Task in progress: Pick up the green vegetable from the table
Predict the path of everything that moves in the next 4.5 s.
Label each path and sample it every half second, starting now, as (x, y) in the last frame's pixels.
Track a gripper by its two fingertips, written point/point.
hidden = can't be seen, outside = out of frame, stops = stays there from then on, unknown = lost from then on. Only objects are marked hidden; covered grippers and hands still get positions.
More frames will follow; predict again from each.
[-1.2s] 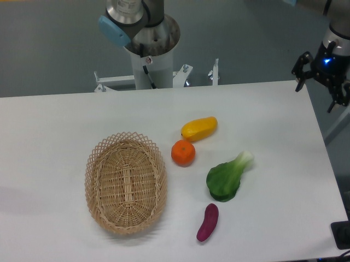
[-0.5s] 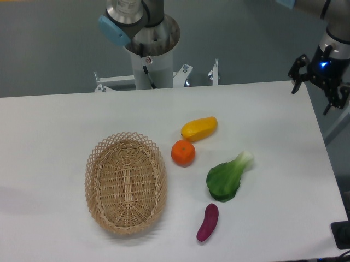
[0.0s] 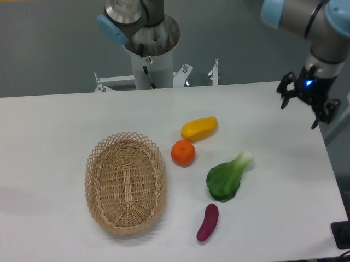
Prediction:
green bok choy: (227, 178) (227, 178) (227, 178) (227, 178) (227, 178) (231, 178) (236, 178) (234, 182) (232, 185) (230, 187)
gripper: (313, 125)/(284, 107) (286, 155)/(259, 138) (264, 159)/(240, 143) (254, 165)/(233, 148) (253, 167)/(234, 153) (250, 165)/(241, 158) (264, 159)/(254, 152) (273, 160)/(261, 154) (258, 166)/(245, 160) (248, 170)/(234, 164)

